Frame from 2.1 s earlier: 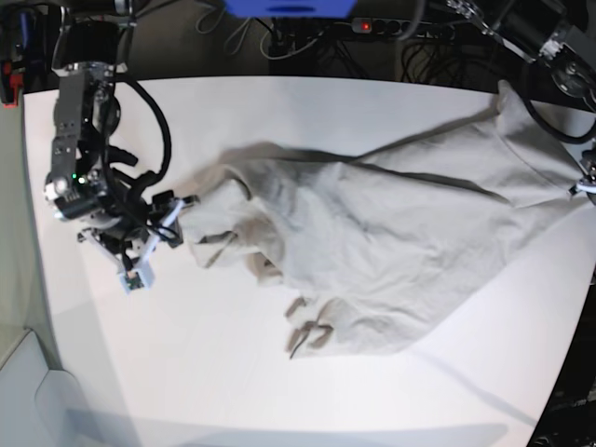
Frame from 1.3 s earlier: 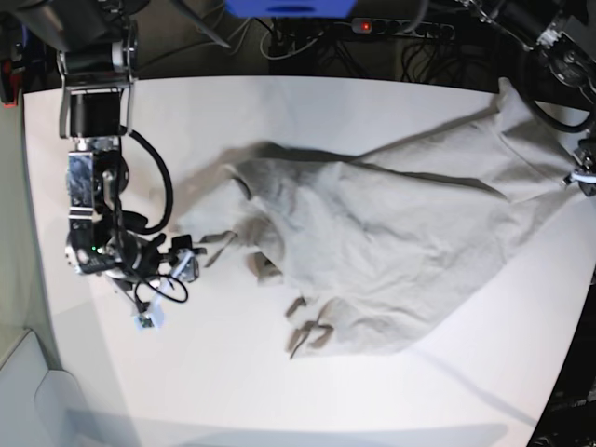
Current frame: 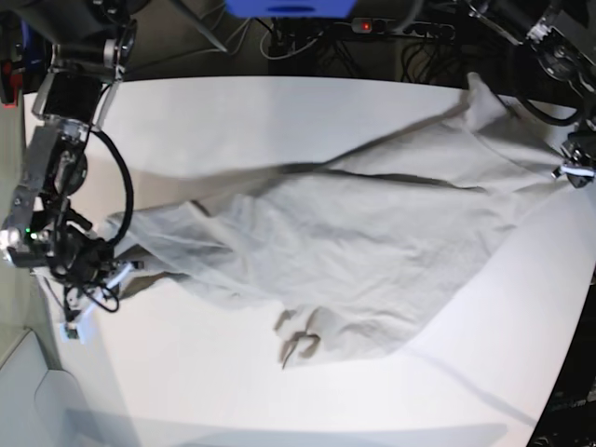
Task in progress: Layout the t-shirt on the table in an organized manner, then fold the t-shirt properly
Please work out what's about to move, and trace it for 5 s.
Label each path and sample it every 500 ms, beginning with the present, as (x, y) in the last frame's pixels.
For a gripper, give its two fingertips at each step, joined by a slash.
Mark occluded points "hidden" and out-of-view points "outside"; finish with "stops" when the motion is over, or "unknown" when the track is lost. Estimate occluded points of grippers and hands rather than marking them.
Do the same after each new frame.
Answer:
light grey t-shirt: (359, 234) (346, 228) (333, 223) (332, 222) (334, 223) (335, 223) (334, 223) (348, 227) (374, 238) (415, 214) (395, 229)
robot's left gripper: (576, 183)/(575, 184) (571, 183)/(570, 184) (567, 182)/(566, 183) (564, 190)/(564, 191) (575, 203)/(574, 203) (569, 198)/(568, 198) (565, 196)/(564, 197) (564, 196)/(564, 197) (576, 179)/(576, 180) (576, 166)/(575, 166) (574, 159)/(573, 160)
robot's right gripper: (118, 290)/(116, 290) (87, 268)/(85, 268) (98, 246)/(92, 246) (92, 223)/(59, 224) (144, 186)/(113, 196) (138, 161)/(109, 168) (123, 167)/(120, 167) (124, 214)/(121, 215) (137, 354)/(134, 355) (364, 321)/(362, 323) (429, 263)/(417, 280)

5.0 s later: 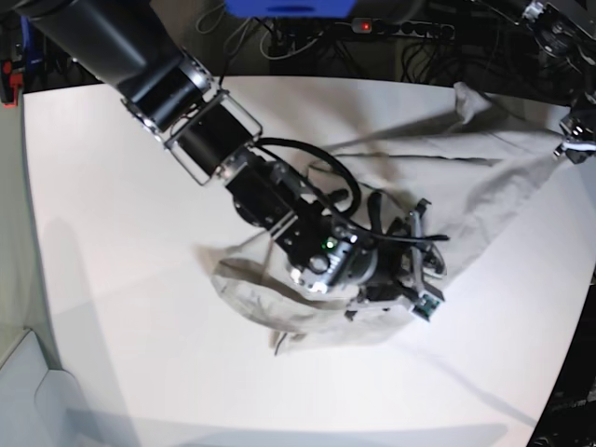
light grey t-shirt: (395, 229) (393, 229) (393, 229) (393, 229) (390, 229) (377, 227) (364, 226) (350, 214) (321, 211) (307, 197) (306, 197)
robot's left gripper: (574, 159)/(573, 160) (573, 162)/(573, 162) (568, 160)/(567, 161) (564, 158)/(563, 159) (564, 157)/(563, 158) (564, 157)/(563, 158) (564, 157)/(563, 157) (561, 164)/(560, 164) (548, 165)/(548, 166) (552, 162)/(543, 171) (559, 189)/(547, 201)
robot's right gripper: (429, 263)/(417, 280) (308, 325)/(275, 349) (233, 282)/(201, 297) (240, 271)/(208, 285) (241, 271)/(210, 285) (228, 269)/(227, 269) (203, 269)/(202, 269) (140, 265)/(139, 266) (88, 227)/(87, 226) (92, 203)/(90, 203) (99, 192)/(98, 192)

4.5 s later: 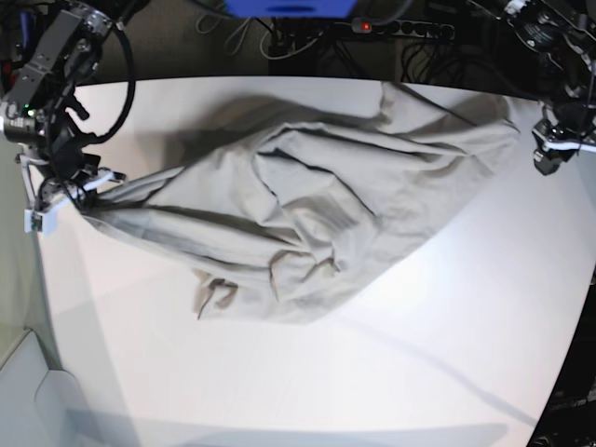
light grey t-shirt: (307, 197) (306, 197) (304, 197) (304, 197) (304, 197) (305, 198) (315, 201) (325, 194) (335, 186) (339, 181) (343, 179)
robot's left gripper: (552, 162)/(543, 171) (559, 189)/(547, 201) (434, 319)/(413, 324) (347, 326)/(305, 323) (344, 306)/(305, 305) (340, 296)/(325, 295) (380, 294)/(379, 294) (474, 283)/(472, 284) (514, 260)/(513, 261) (527, 240)/(526, 241) (537, 233)/(536, 234)
robot's right gripper: (92, 203)/(90, 203) (99, 192)/(98, 192) (102, 188)/(101, 188) (98, 192)/(96, 192) (98, 193)/(96, 193) (98, 193)/(96, 192) (98, 193)/(96, 193) (93, 213)/(92, 213) (65, 198)/(64, 198) (69, 175)/(68, 175) (89, 173)/(70, 162)

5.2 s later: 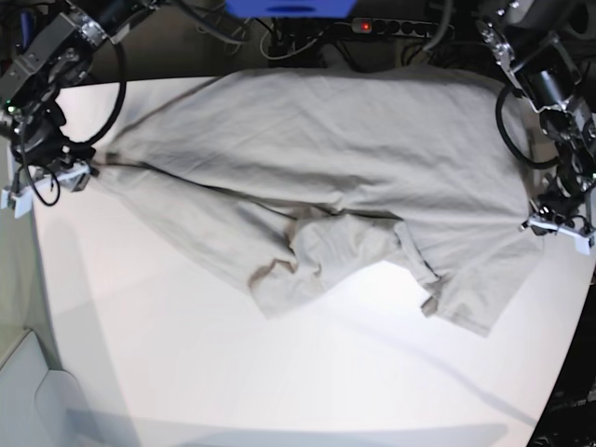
light grey t-shirt: (345, 179) (345, 179) (345, 179) (345, 179) (343, 180) (330, 188) (320, 194) (319, 193) (319, 192) (319, 191) (324, 196)
robot's left gripper: (537, 233)/(536, 233) (533, 226)/(532, 226) (532, 224)/(531, 225) (525, 223)/(524, 223) (525, 220)/(524, 221) (526, 213)/(525, 213) (526, 212)/(525, 213) (526, 212)/(525, 213) (526, 212)/(525, 213) (526, 213)/(525, 213) (516, 293)/(515, 293)
robot's right gripper: (85, 183)/(62, 170) (158, 244)/(128, 245) (210, 268)/(183, 270) (266, 282)/(240, 285) (270, 290)/(253, 292) (211, 330)/(210, 330) (157, 384)/(156, 383) (163, 359)/(162, 359) (159, 320)/(152, 318) (150, 307)/(128, 304) (172, 226)/(146, 228)

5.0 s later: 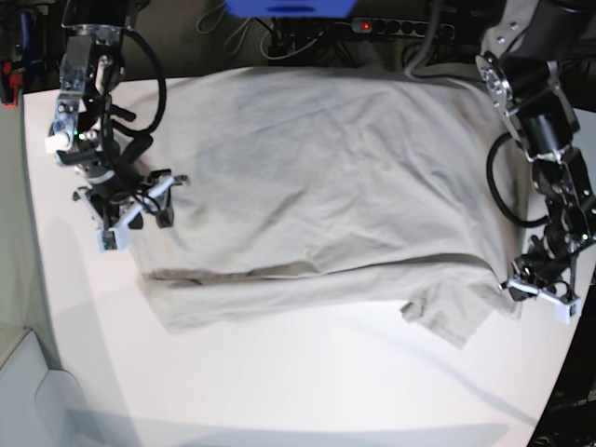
light grey t-shirt: (324, 196) (332, 201) (340, 206) (343, 206) (344, 206) (344, 206) (343, 206) (339, 206) (332, 206) (326, 207) (326, 207)
robot's left gripper: (516, 293)/(515, 293) (509, 347)/(508, 347) (536, 303)/(511, 311) (554, 247)/(527, 257) (561, 183)/(558, 184) (584, 168)/(556, 185) (552, 167)/(522, 183) (533, 184)/(533, 184) (470, 257)/(469, 257) (426, 230)/(403, 220) (497, 246)/(456, 242)
robot's right gripper: (172, 226)/(146, 228) (177, 180)/(152, 183) (177, 186)/(151, 189) (188, 204)/(162, 207) (189, 196)/(164, 199) (195, 195)/(169, 198) stops

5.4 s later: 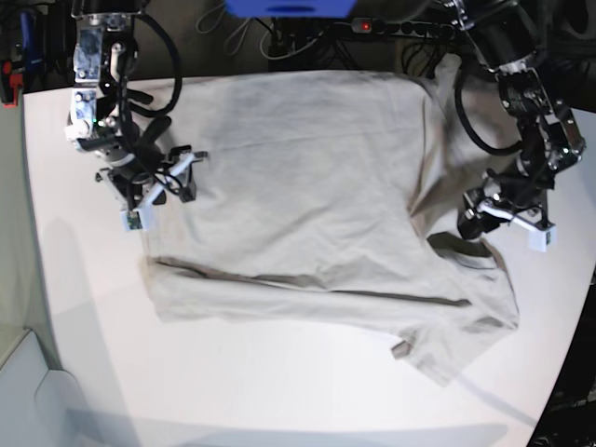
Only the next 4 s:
robot's left gripper: (491, 225)/(465, 236) (476, 251)/(453, 261) (455, 248)/(435, 261) (438, 276)/(419, 290) (455, 279)/(440, 287) (478, 237)/(469, 244) (545, 198)/(526, 211) (510, 189)/(473, 199) (481, 178)/(466, 179)

